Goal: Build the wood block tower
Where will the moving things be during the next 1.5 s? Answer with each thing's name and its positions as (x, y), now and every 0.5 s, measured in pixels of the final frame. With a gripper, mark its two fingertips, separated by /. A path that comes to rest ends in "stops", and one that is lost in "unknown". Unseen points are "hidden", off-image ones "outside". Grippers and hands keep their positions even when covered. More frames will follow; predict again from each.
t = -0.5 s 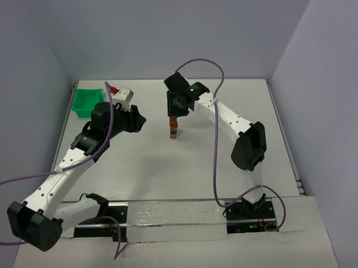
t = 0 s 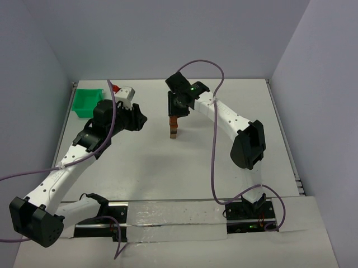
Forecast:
left gripper: (147, 118)/(145, 120) (147, 117)/(146, 120) (145, 110)/(148, 118) (143, 102)/(151, 117)

